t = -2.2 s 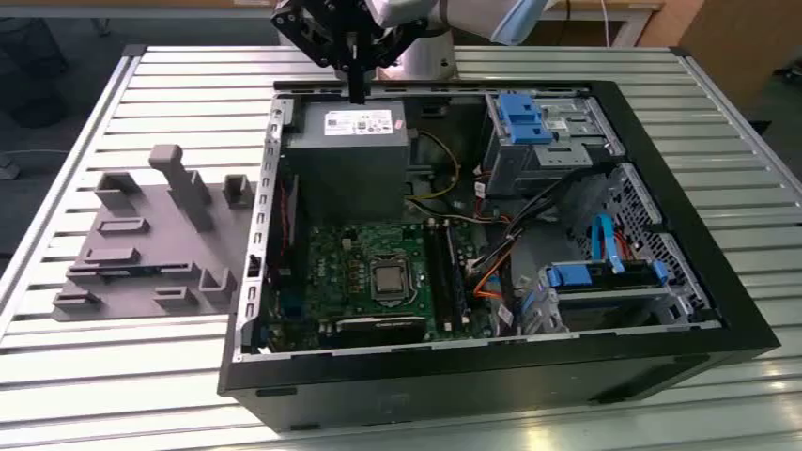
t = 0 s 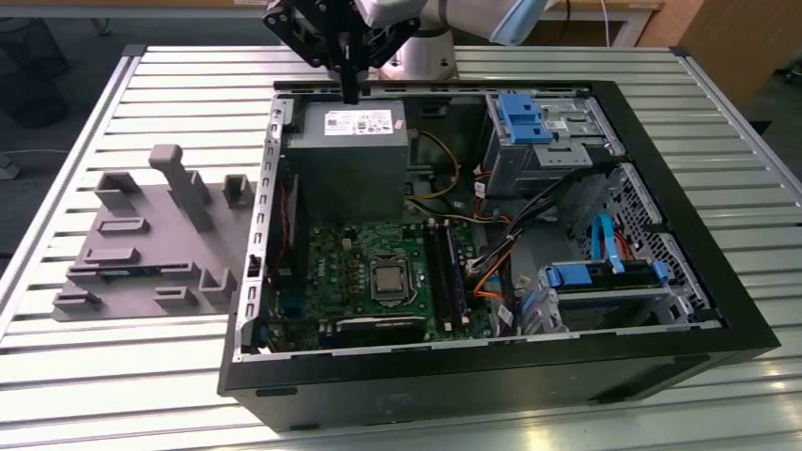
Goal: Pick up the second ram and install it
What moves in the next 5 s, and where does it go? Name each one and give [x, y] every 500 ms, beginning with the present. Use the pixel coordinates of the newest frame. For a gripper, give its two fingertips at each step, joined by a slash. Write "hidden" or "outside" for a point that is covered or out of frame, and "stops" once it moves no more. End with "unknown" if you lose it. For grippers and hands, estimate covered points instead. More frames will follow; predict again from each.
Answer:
gripper: [352, 106]/[352, 106] [350, 106]/[350, 106] [348, 106]/[347, 106] [346, 106]/[345, 106] [345, 106]/[345, 106] [342, 106]/[341, 106] [339, 107]/[338, 107] [336, 107]/[335, 107] [333, 107]/[332, 107] stops

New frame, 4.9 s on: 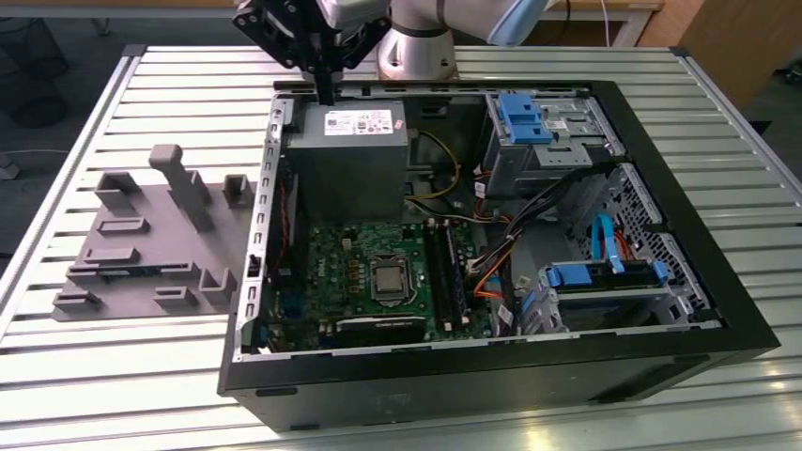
gripper: [329, 107]/[328, 107] [326, 107]/[326, 107] [323, 107]/[322, 107] [320, 108]/[320, 108] [318, 108]/[318, 108] [316, 108]/[316, 108] [314, 108]/[314, 108] [312, 108]/[311, 108] [310, 109]/[309, 109] stops

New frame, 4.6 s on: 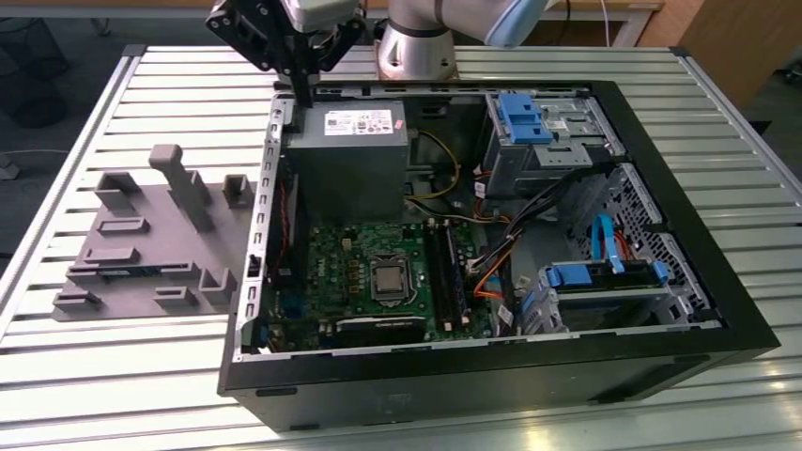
gripper: [307, 109]/[307, 109] [304, 109]/[303, 109] [301, 109]/[300, 109] [297, 110]/[297, 110] [294, 110]/[294, 110] [292, 110]/[291, 110] [288, 110]/[288, 110] [285, 111]/[284, 111] [282, 111]/[281, 111] [278, 111]/[278, 111] [275, 111]/[275, 111]

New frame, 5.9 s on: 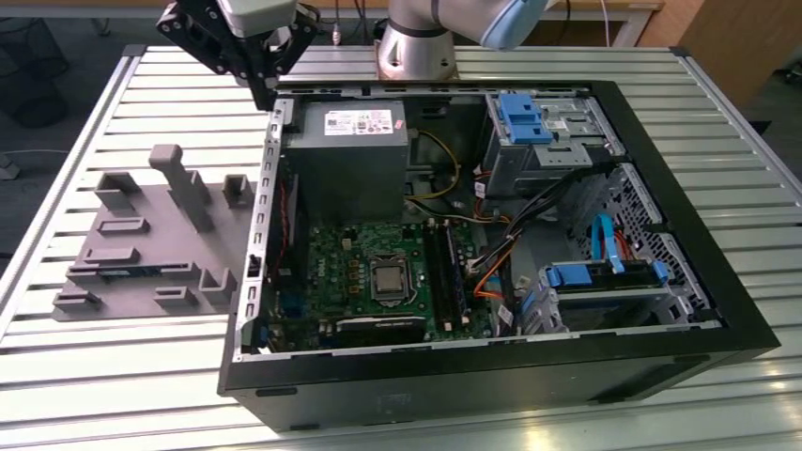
gripper: [270, 112]/[269, 112] [267, 112]/[266, 112] [264, 112]/[263, 112] [261, 112]/[260, 112] [258, 112]/[257, 112] [255, 113]/[254, 113] [252, 113]/[251, 113] [249, 113]/[248, 113] [246, 113]/[245, 113] stops

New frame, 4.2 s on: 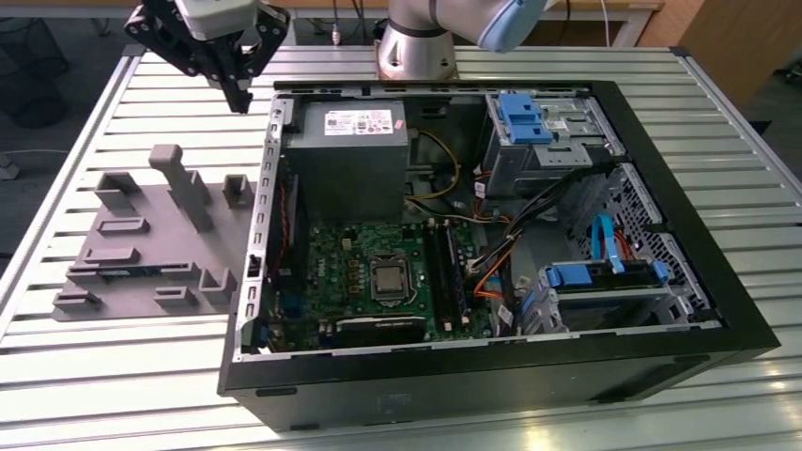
gripper: [245, 113]/[244, 113] [241, 113]/[241, 113] [238, 114]/[238, 114] [235, 114]/[235, 114] [232, 114]/[232, 114] [229, 114]/[228, 114] [226, 114]/[225, 114] [223, 115]/[222, 115] [218, 115]/[217, 115] [212, 115]/[212, 115] [205, 115]/[204, 115]

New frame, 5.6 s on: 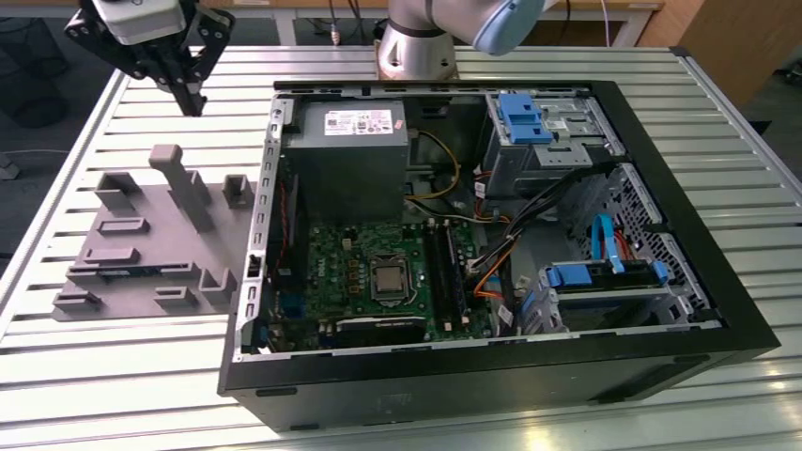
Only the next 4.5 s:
gripper: [198, 116]/[198, 116] [194, 116]/[193, 116] [190, 117]/[189, 117] [186, 117]/[186, 117] [183, 117]/[182, 117] [181, 117]/[180, 117] [179, 117]/[179, 117] [178, 117]/[178, 117] stops

